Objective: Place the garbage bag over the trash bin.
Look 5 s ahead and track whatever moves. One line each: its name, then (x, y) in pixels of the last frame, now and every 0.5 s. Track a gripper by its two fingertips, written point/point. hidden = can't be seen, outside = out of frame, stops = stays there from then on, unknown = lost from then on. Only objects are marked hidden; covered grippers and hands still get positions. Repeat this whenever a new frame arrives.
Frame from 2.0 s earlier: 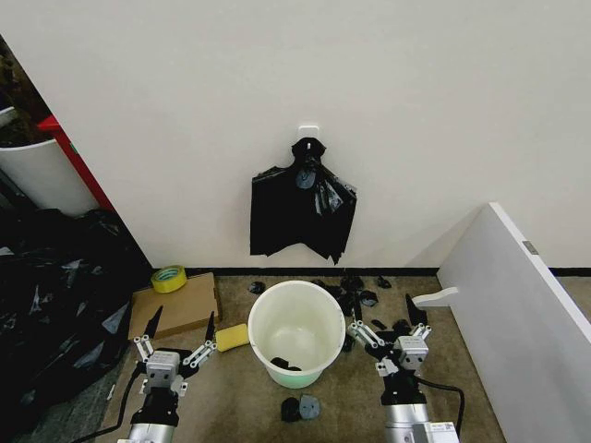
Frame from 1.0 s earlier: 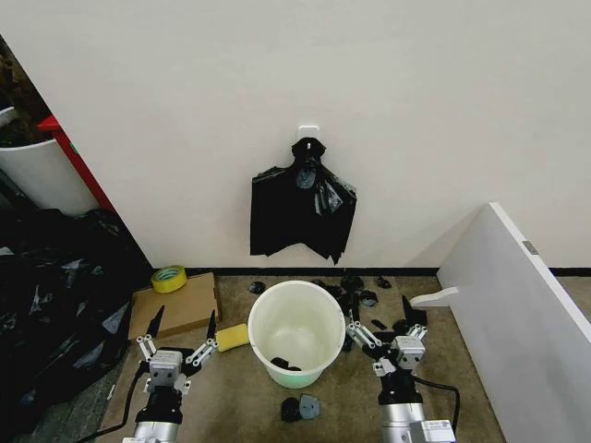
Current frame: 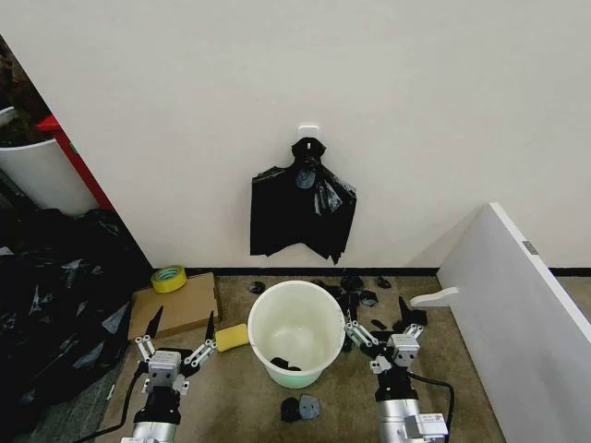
black garbage bag: (304, 205) (304, 205) (304, 205) (304, 205) (305, 205) (306, 205) (306, 207) (306, 210) (307, 215) (307, 230) (305, 245)
robot's left gripper: (164, 310)/(211, 314) (153, 302)/(201, 307) (152, 293)/(199, 299) (148, 302)/(197, 306) (150, 301)/(198, 305) (150, 300)/(197, 304) (152, 302)/(200, 305) (154, 299)/(201, 303) stops
robot's right gripper: (392, 298)/(350, 297) (398, 293)/(357, 295) (335, 268)/(304, 274) (304, 224)/(279, 217) (323, 196)/(306, 180) (319, 185)/(308, 171) (312, 181)/(308, 177) (310, 194)/(310, 194) (306, 248)/(305, 248) (298, 304)/(298, 304) (291, 341)/(291, 341)

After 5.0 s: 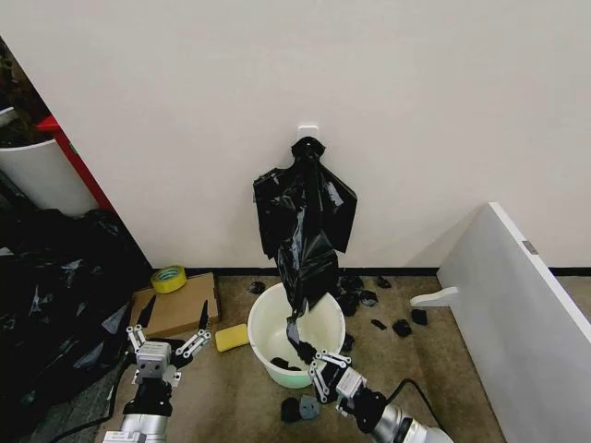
black garbage bag: (305, 245) (302, 239) (300, 234) (299, 232) (299, 232) (298, 232) (295, 231) (291, 228) (287, 226) stops
robot's left gripper: (157, 299)/(204, 303) (161, 297)/(207, 302) (201, 273)/(244, 286) (230, 238)/(268, 253) (260, 215)/(295, 229) (265, 213)/(282, 219) (258, 208)/(258, 208) (251, 208)/(251, 208) (244, 214)/(244, 214) (237, 214)/(237, 214) (235, 212)/(235, 212)
robot's right gripper: (291, 341)/(291, 341) (288, 356)/(288, 357) (308, 295)/(307, 295) (297, 296)/(297, 296) (298, 296)/(298, 296) (300, 295)/(300, 295) (304, 298)/(304, 298) (340, 283)/(319, 297) (310, 234)/(274, 251) (300, 217)/(276, 225) (286, 230)/(282, 232)

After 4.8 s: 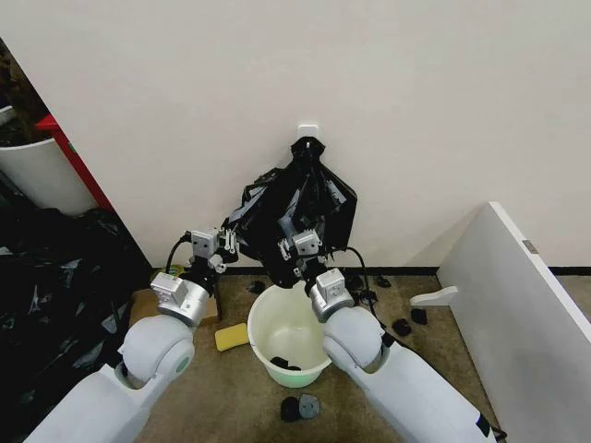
black garbage bag: (284, 226) (281, 229) (277, 239) (290, 271) (293, 282) (293, 287) (297, 304) (299, 324) (293, 335) (287, 347) (285, 352)
robot's left gripper: (236, 213)/(237, 213) (233, 211)/(233, 211) (227, 211)/(228, 211) (243, 226)/(243, 226) (269, 245)/(270, 245) (260, 262)/(260, 262) (256, 276)/(256, 276) (257, 294)/(257, 294) (225, 314)/(225, 314) (218, 333)/(218, 333) (215, 338)/(215, 338)
robot's right gripper: (291, 221)/(279, 226) (297, 230)/(297, 230) (306, 241)/(305, 241) (325, 255)/(325, 255) (332, 258)/(332, 258) (329, 290)/(329, 290) (327, 310)/(327, 310) (338, 338)/(338, 338) (348, 355)/(348, 355) (346, 373)/(346, 373) (341, 371)/(340, 371)

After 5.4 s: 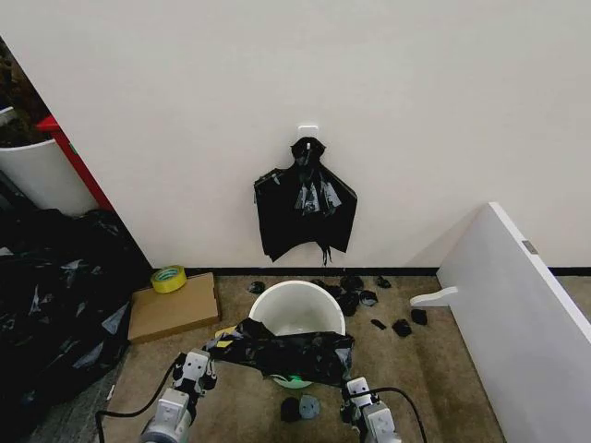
robot's left gripper: (210, 342)/(211, 343) (208, 333)/(208, 333) (198, 332)/(208, 334) (191, 325)/(221, 335) (203, 327)/(234, 345) (210, 332)/(240, 355) (203, 327)/(229, 353) (207, 318)/(225, 344) (171, 281)/(207, 288) (173, 292)/(213, 298) (170, 313)/(212, 317)
robot's right gripper: (344, 381)/(344, 381) (339, 370)/(339, 370) (344, 372)/(335, 375) (351, 375)/(323, 390) (353, 370)/(318, 390) (352, 370)/(316, 389) (347, 359)/(310, 376) (345, 353)/(309, 369) (340, 321)/(304, 341) (351, 283)/(325, 304) (319, 275)/(299, 295)

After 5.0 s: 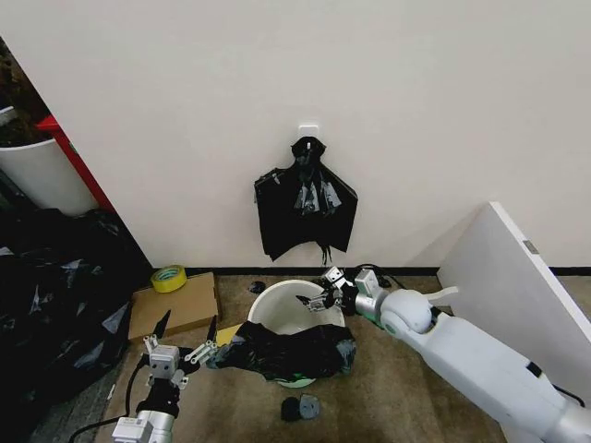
black garbage bag: (286, 352) (289, 345) (289, 352) (287, 345) (278, 334) (276, 318) (272, 326) (275, 326) stops
white and green trash bin: (295, 333) (296, 330) (298, 333) (304, 329) (302, 324) (301, 318) (297, 327) (299, 330) stops
robot's left gripper: (170, 313)/(212, 317) (173, 316)/(216, 319) (174, 317)/(216, 319) (176, 315)/(219, 317) (175, 311)/(217, 313) (174, 313)/(216, 315) (175, 313)/(218, 315) (177, 314)/(219, 316) (179, 320)/(220, 322) (181, 323)/(222, 326) (184, 319)/(224, 325)
robot's right gripper: (319, 275)/(299, 295) (310, 283)/(300, 297) (305, 296)/(303, 299) (328, 292)/(327, 293) (338, 299)/(338, 299) (344, 303)/(343, 303) (337, 314)/(337, 314) (358, 315)/(344, 311) (335, 287)/(301, 300) (285, 304)/(256, 320) (283, 306)/(272, 313)

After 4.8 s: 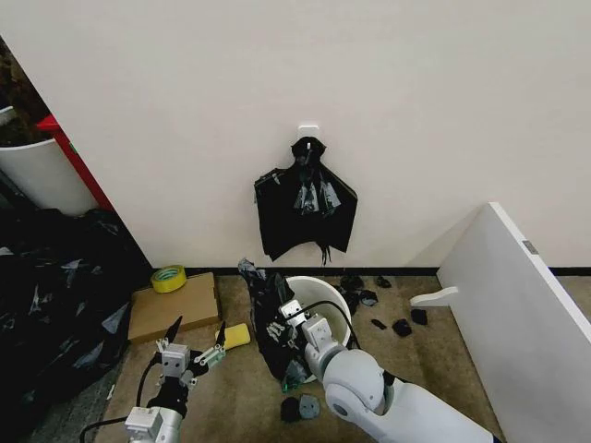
white and green trash bin: (302, 330) (302, 330) (302, 330) (302, 330) (301, 330) (300, 330) (293, 329) (280, 323) (276, 329) stops
robot's left gripper: (182, 319)/(222, 324) (191, 316)/(230, 323) (240, 316)/(274, 323) (248, 316)/(280, 320) (255, 320)/(284, 319) (260, 325)/(271, 324) (258, 323)/(259, 323) (235, 321)/(235, 321) (232, 327)/(233, 327) (232, 320)/(233, 320) (236, 313)/(236, 313)
robot's right gripper: (283, 305)/(266, 316) (287, 307)/(286, 308) (292, 307)/(291, 307) (295, 305)/(295, 305) (297, 305)/(297, 305) (300, 302)/(300, 302) (300, 303)/(300, 303) (322, 290)/(322, 290) (343, 295)/(343, 295) (330, 286)/(316, 298) (302, 297)/(283, 335)

